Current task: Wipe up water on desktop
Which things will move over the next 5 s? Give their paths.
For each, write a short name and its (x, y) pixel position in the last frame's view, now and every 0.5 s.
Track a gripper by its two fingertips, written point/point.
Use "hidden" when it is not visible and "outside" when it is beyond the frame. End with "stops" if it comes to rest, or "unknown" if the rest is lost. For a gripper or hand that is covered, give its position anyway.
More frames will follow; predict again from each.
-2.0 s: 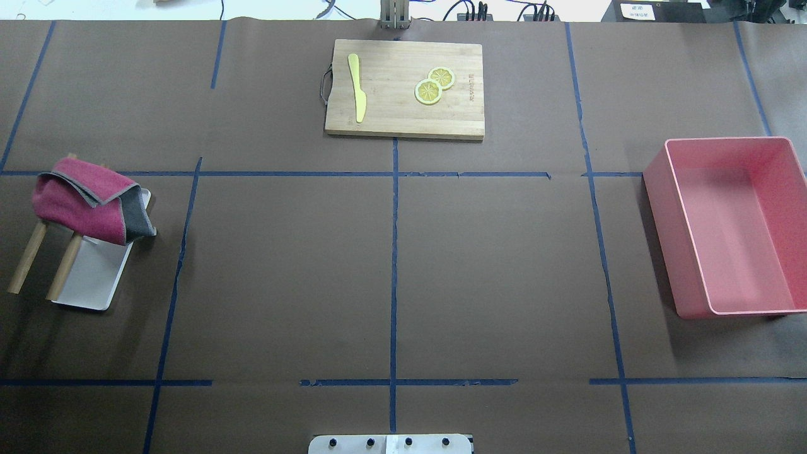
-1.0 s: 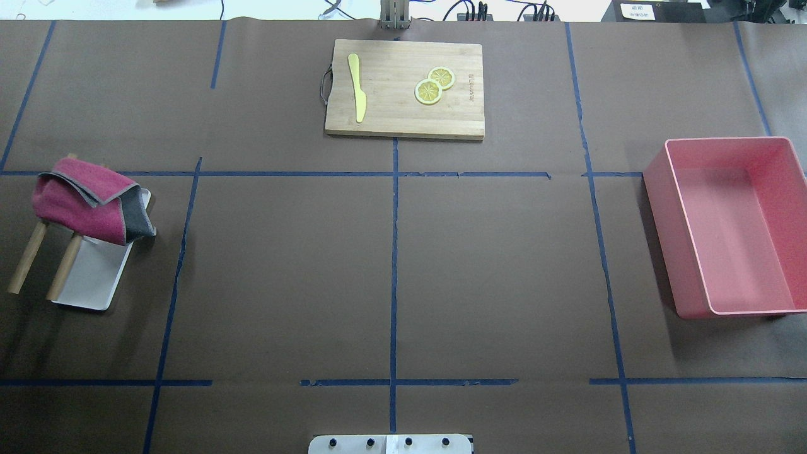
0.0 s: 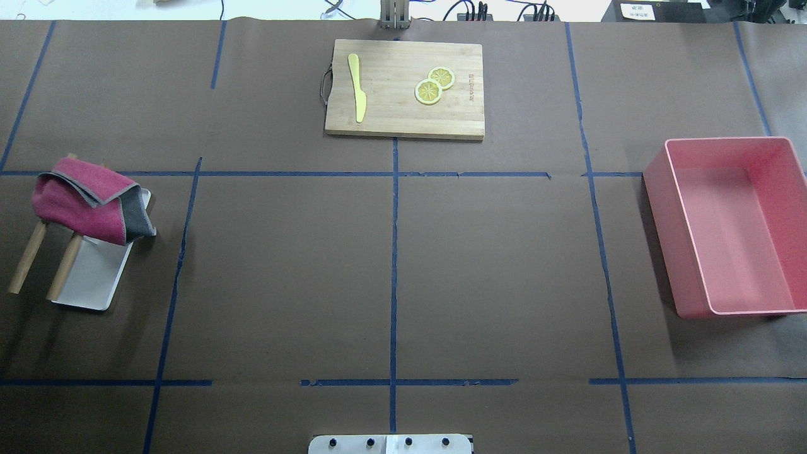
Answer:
pink cloth with grey trim: (92, 202) (92, 202) (92, 202) (93, 202) (94, 202) (98, 193) (131, 166) (247, 185) (346, 197) (408, 193) (451, 193)
robot's left gripper: outside outside/(24, 187) (24, 179)/(72, 185) (32, 181)/(74, 186) (54, 182)/(67, 183) (63, 174)/(65, 174) (112, 140)/(115, 139) (247, 158)/(249, 157) (342, 173)/(345, 171) (411, 160)/(413, 159) (445, 163)/(447, 161)
robot's right gripper: outside outside outside outside outside outside outside (759, 173)/(796, 174) (649, 197)/(685, 195) (550, 203)/(587, 195) (467, 208)/(511, 194)

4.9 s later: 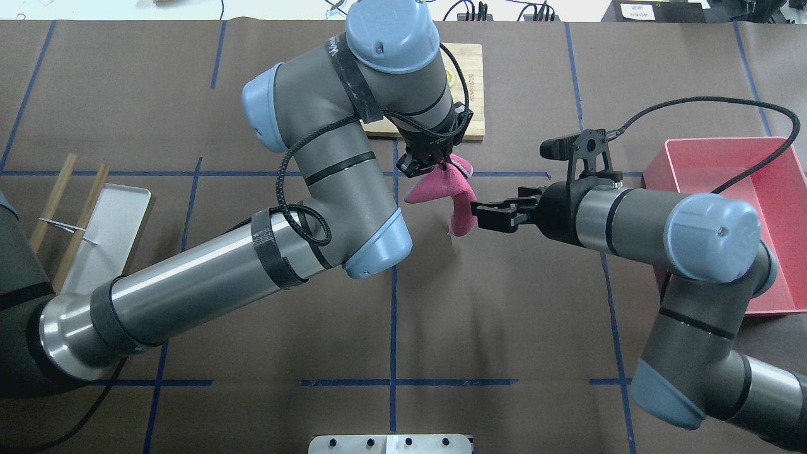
pink cloth with grey trim: (449, 192) (458, 196) (465, 198) (470, 200) (472, 202) (476, 209) (481, 202) (493, 217) (506, 243) (491, 263) (470, 274)
robot's left gripper: (441, 163)/(443, 161) (454, 170)/(455, 168) (462, 170)/(464, 168) (469, 170)/(470, 168) (471, 176)/(472, 174) (471, 176)/(473, 174) (462, 179)/(474, 167) (386, 156)/(424, 118) (318, 152)/(357, 118) (236, 135)/(277, 107) (173, 129)/(215, 104)
robot's right gripper: (476, 207)/(519, 193) (458, 201)/(504, 180) (453, 214)/(499, 189) (453, 219)/(497, 195) (456, 216)/(496, 194) (474, 203)/(489, 195) (487, 198)/(489, 197) (497, 214)/(499, 213) (529, 233)/(531, 232) (522, 259)/(525, 258) (436, 264)/(439, 264)

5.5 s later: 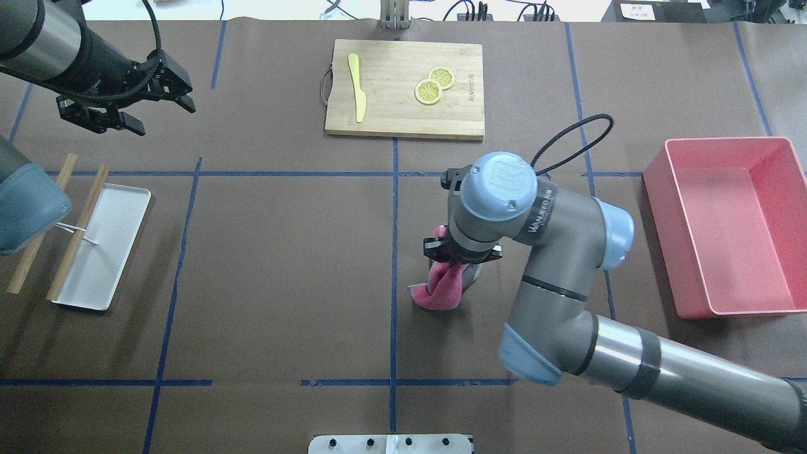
pink cloth with grey trim: (444, 274) (523, 271) (543, 272) (456, 279) (448, 272) (531, 257) (613, 243) (689, 237) (766, 230) (736, 240) (736, 240)
robot's left gripper: (138, 129)/(185, 109) (128, 134)/(175, 114) (120, 130)/(167, 111) (104, 129)/(152, 112) (98, 130)/(147, 112) (93, 128)/(141, 110) (83, 122)/(133, 104) (79, 124)/(128, 107) (79, 125)/(129, 107) (79, 125)/(129, 108) (53, 133)/(105, 123)
robot's right gripper: (474, 262)/(476, 262) (579, 261)/(581, 261) (538, 262)/(540, 262) (437, 267)/(440, 267) (454, 263)/(457, 263) (542, 264)/(545, 263) (613, 221)/(616, 221) (729, 193)/(731, 193) (777, 213)/(780, 213) (747, 222)/(764, 216) (770, 193)/outside

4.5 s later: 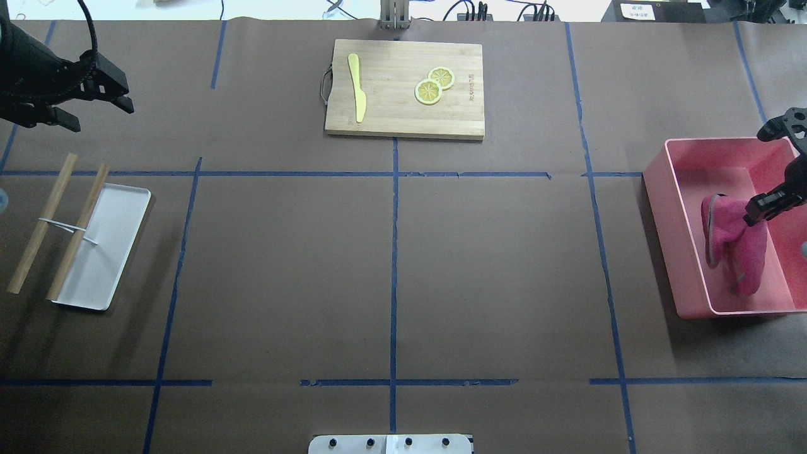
robot's left gripper: (79, 125)/(129, 108) (55, 132)/(107, 122) outside/(22, 143) outside outside outside outside outside outside outside outside
robot's right gripper: (748, 222)/(763, 216) (767, 195)/outside outside outside outside outside outside outside outside outside outside

